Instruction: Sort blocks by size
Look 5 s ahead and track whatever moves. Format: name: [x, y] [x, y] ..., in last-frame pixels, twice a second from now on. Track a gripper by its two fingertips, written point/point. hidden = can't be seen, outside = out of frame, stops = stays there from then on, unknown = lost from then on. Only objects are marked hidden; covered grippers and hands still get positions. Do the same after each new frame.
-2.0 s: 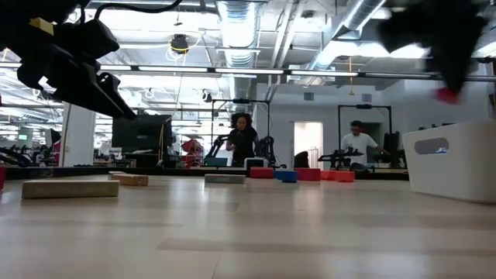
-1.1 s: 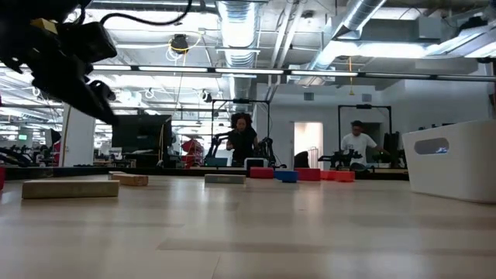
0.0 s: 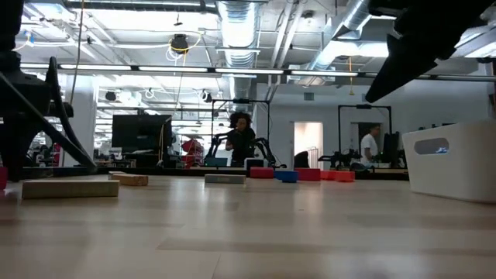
long red block: [2, 177] [22, 156] [171, 95] [267, 91] [363, 86] [420, 104] [430, 146] stops
robot's left gripper: [6, 182]/outside [32, 161]/[8, 167] [180, 93]/[173, 91] [284, 79]/[284, 73] [379, 70]/[384, 62] [424, 92]/[431, 84] [394, 104]/[403, 92] [293, 135]/[295, 136] [284, 141]/[283, 144] [295, 164]/[294, 167] [298, 167]/[296, 171]
robot's right gripper: [367, 99]/[371, 97] [377, 85]/[380, 86] [371, 80]/[374, 80] [369, 75]/[378, 75] [403, 45]/[409, 54] [433, 49]/[435, 64] [437, 50]/[440, 66] [429, 66]/[434, 76] [403, 74]/[408, 80] [393, 71]/[396, 77] [400, 64]/[402, 73]

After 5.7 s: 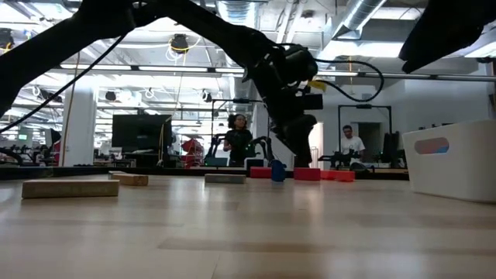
blue block: [278, 171] [278, 171] [277, 171] [278, 171] [286, 168] [332, 144] [402, 105] hidden hidden hidden hidden
robot's left gripper: [301, 156]/[307, 160] [276, 163]/[279, 169] [273, 165]/[276, 170] [276, 169]/[270, 175] [278, 171]/[276, 173] [328, 149]/[326, 150] [419, 88]/[418, 89] outside outside [472, 81]/[480, 78] [494, 64]/outside
robot's right gripper: [399, 57]/[402, 70] [409, 46]/[410, 63] [401, 71]/[403, 78] [401, 70]/[402, 77] [404, 71]/[405, 79] outside outside outside outside outside outside

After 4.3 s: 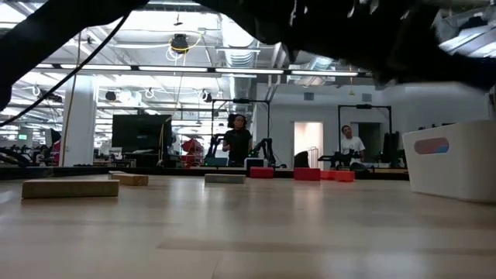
tan wooden block: [129, 180] [129, 180] [129, 180] [129, 180] [129, 180] [129, 180] [129, 180] [129, 180] [129, 180] [131, 180] [142, 179]
robot's left gripper: [479, 72]/[487, 70] [493, 71]/outside outside outside [442, 67]/[456, 60] [404, 118]/[407, 118] [393, 65]/[397, 66] [274, 94]/[271, 97] [185, 129]/[181, 132] [137, 156]/[126, 163] [135, 179]/[125, 186]
robot's right gripper: outside outside outside/[494, 79] [494, 80]/[490, 81] outside outside outside outside [292, 70]/[299, 73] [266, 103]/[272, 106] [272, 101]/[276, 103]

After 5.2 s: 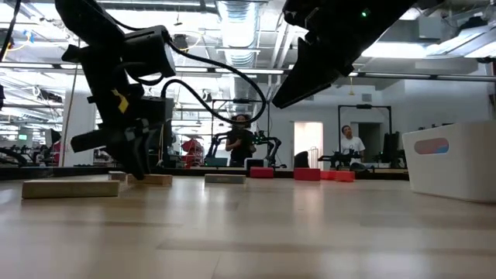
tan wooden block: [150, 179] [144, 180] [143, 180] [153, 172] [196, 125] [223, 82] [227, 69] [232, 56] [262, 61] [329, 93] [397, 126]
robot's left gripper: [137, 180]/[133, 183] [150, 159]/[143, 162] [147, 171]/[135, 176] [140, 186]/[134, 188] [202, 130]/[199, 129] [219, 98]/[214, 93] [230, 72]/[226, 67] [237, 56]/[233, 52] [233, 77]/[229, 71] [222, 103]/[218, 102] [211, 110]/[206, 109]
robot's right gripper: [275, 102]/[278, 104] [279, 102]/[282, 106] [279, 101]/[283, 104] [278, 100]/[282, 104] [265, 58]/[264, 51] [243, 55]/[241, 40] [222, 30]/[229, 36] [218, 22]/[224, 32] [236, 42]/[238, 46] [389, 61]/[386, 68] [446, 104]/[445, 109]

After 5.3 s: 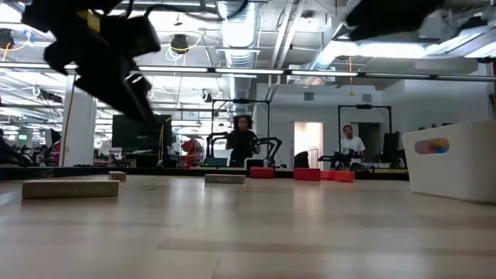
long pale wooden block: [71, 189] [71, 189] [71, 189] [97, 187] [107, 186] [107, 186] [107, 186] [111, 185] [144, 143] [192, 82] [195, 71]
robot's left gripper: [157, 128]/[144, 125] [108, 149]/[87, 141] [98, 196]/[84, 202] [125, 161]/[125, 161] [132, 141]/[128, 141] [129, 165]/[115, 165] [135, 187]/[122, 191] [140, 197]/[135, 199] [178, 139]/[175, 137] [225, 79]/[222, 72] [232, 67]/[227, 57]
robot's right gripper: [344, 24]/[348, 39] [273, 92]/[284, 96] [272, 92]/[284, 96] [294, 87]/[302, 91] [306, 98]/[313, 102] [306, 86]/[312, 93] [299, 78]/[306, 88] [299, 79]/[306, 87] [302, 67]/[308, 77] [273, 57]/[272, 43] [231, 59]/[230, 26]

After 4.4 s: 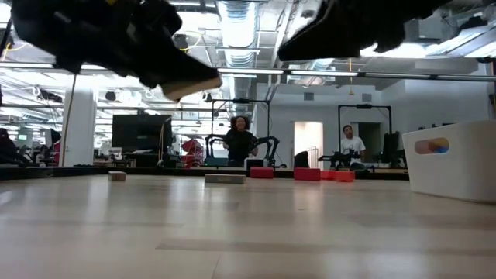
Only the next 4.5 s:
long pale wooden block: [191, 84] [195, 73] [198, 61] [198, 58] [199, 55] [277, 70] [374, 90] [472, 109] [491, 114] [491, 115]
robot's left gripper: [220, 86]/[217, 80] [233, 65]/[229, 55] [230, 62]/[225, 52] [228, 59]/[222, 48] [231, 53]/[224, 40] [229, 62]/[218, 44] [207, 108]/[196, 97] [163, 136]/[139, 128] [106, 118]/[63, 107] [21, 118]/outside
robot's right gripper: [279, 57]/[281, 53] [237, 59]/[236, 27] [221, 63]/[218, 32] [212, 55]/[209, 34] [210, 47]/[209, 38] [242, 68]/[241, 60] [382, 49]/[380, 53] [489, 91]/[486, 96] [456, 82]/[460, 85] [419, 74]/[423, 77]

